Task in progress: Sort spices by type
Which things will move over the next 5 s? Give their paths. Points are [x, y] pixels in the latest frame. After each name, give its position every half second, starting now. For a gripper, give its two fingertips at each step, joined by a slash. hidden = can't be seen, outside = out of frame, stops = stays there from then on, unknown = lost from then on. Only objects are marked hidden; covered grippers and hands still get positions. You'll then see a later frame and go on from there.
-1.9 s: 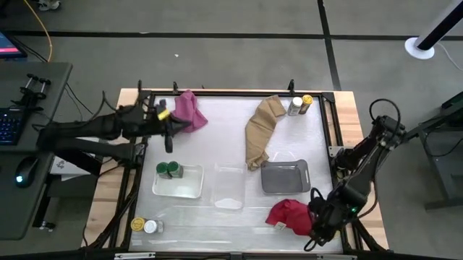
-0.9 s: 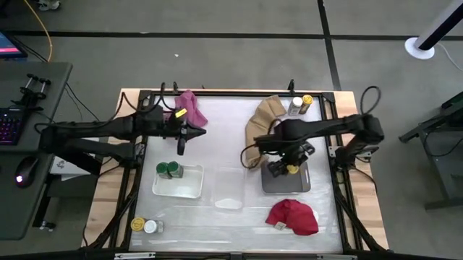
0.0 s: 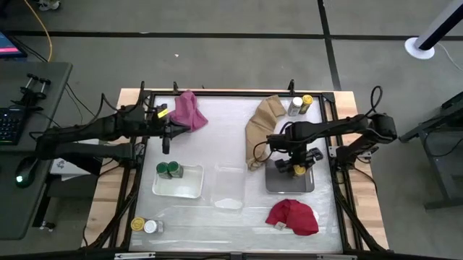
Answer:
robot's left gripper: [191, 128]/[191, 128] [193, 128]/[193, 128] [193, 129]/[193, 129] [192, 130]/[192, 130] [192, 129]/[192, 129] [192, 128]/[192, 128] [192, 128]/[192, 128] [192, 128]/[192, 128] [191, 129]/[191, 129] [191, 130]/[191, 130] [208, 116]/[208, 116]
robot's right gripper: [294, 175]/[304, 172] [293, 174]/[307, 170] [300, 174]/[314, 169] [304, 163]/[307, 161] [300, 165]/[300, 165] [301, 167]/[301, 167] [304, 163]/[304, 163] [301, 168]/[301, 168] [299, 159]/[299, 159] [296, 126]/[296, 126] [303, 85]/[315, 90]

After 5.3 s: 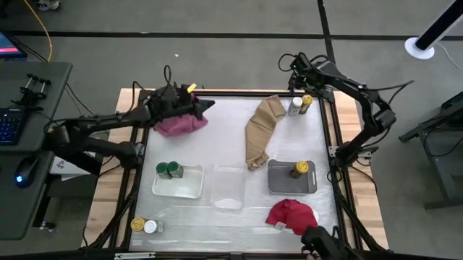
yellow-capped spice jar: [305, 104] [305, 104] [305, 104] [308, 105] [302, 116] [287, 133] [281, 166] [280, 168] [283, 170] stops
white-capped spice jar: [294, 106] [294, 106] [294, 107] [295, 109] [292, 116] [286, 126] stops
robot's left gripper: [215, 102]/[215, 102] [222, 95]/[222, 95] [220, 98]/[220, 98] [219, 96]/[219, 96] [213, 92]/[213, 92] [210, 98]/[210, 98] stops
robot's right gripper: [302, 88]/[314, 93] [306, 93]/[316, 100] [301, 100]/[311, 106] [304, 103]/[313, 107] [303, 92]/[313, 91] [284, 131]/[293, 127] [279, 169]/[284, 160] [285, 171]/[288, 161] [281, 171]/[284, 161] [288, 173]/[291, 163] [289, 174]/[292, 163]

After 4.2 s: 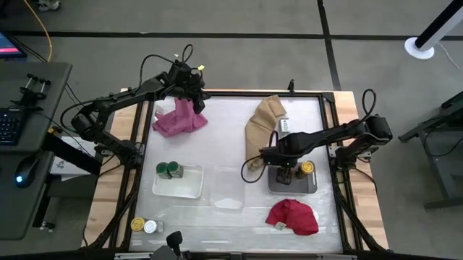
robot's right gripper: [283, 172]/[285, 162] [288, 171]/[291, 161] [285, 171]/[288, 161] [287, 174]/[288, 163] [287, 176]/[290, 163] [291, 171]/[293, 156] [267, 164]/[272, 150] [275, 166]/[276, 165] [275, 168]/[275, 168] [284, 167]/[284, 167] [271, 143]/[271, 143]

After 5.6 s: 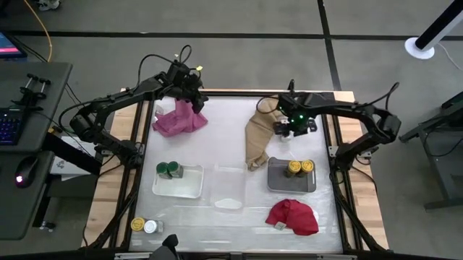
white-capped spice jar: [285, 128] hidden hidden [271, 119] [264, 133] [246, 147] [236, 152] [234, 152] [227, 144] [208, 131] [222, 139]
robot's left gripper: [208, 99]/[208, 99] [209, 100]/[209, 100] [221, 116]/[221, 116] [230, 142]/[230, 143] [241, 133]/[240, 150] [239, 135]/[240, 153] [238, 141]/[238, 159] [234, 147]/[233, 160] [224, 137]/[224, 146] [207, 131]/[206, 138] [221, 143]/[220, 150]
robot's right gripper: [285, 137]/[293, 137] [279, 136]/[293, 135] [278, 139]/[290, 138] [274, 134]/[280, 128] [274, 146]/[276, 137] [256, 159]/[257, 149] [246, 162]/[247, 152] [243, 161]/[243, 151] [248, 159]/[251, 140] [239, 154]/[246, 139] [228, 148]/[233, 133]

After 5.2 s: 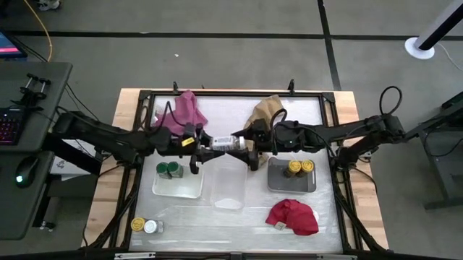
white-capped spice jar: [228, 143] [231, 143] [241, 140] hidden hidden hidden [239, 170] stops
robot's left gripper: [225, 143]/[224, 151] [226, 145]/[225, 152] [210, 133]/[212, 148] [196, 131]/[201, 145] [198, 132]/[203, 147] [198, 132]/[203, 147] [198, 132]/[203, 147] [185, 161]/[182, 179] [157, 210]/[153, 229] [155, 217]/[152, 235] [155, 220]/[154, 238]
robot's right gripper: [228, 151]/[231, 136] [228, 149]/[230, 140] [241, 144]/[243, 136] [234, 173]/[236, 163] [239, 176]/[240, 167] [240, 174]/[242, 164] [240, 176]/[242, 162] [242, 156]/[243, 141] [259, 138]/[265, 123] [270, 144]/[277, 131] [270, 145]/[277, 132]

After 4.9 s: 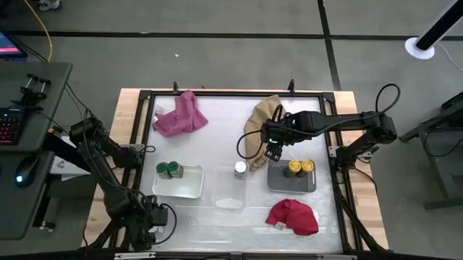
white-capped spice jar: [153, 227] [153, 227] [156, 227] hidden [221, 166] [225, 169] stops
robot's left gripper: [155, 220]/[154, 238] [155, 220]/[154, 238] [157, 222]/[157, 231] [186, 176]/[185, 185] [219, 165]/[217, 173] [222, 164]/[220, 172] [225, 161]/[222, 173] [209, 153]/[207, 166] [152, 195]/[149, 209] [137, 215]/[131, 231] [139, 215]/[134, 230]
robot's right gripper: [270, 145]/[277, 132] [270, 145]/[277, 132] [270, 145]/[277, 132] [265, 152]/[272, 139] [274, 165]/[283, 153] [275, 168]/[285, 156] [275, 166]/[284, 155] [271, 161]/[281, 149] [262, 147]/[271, 135] stops

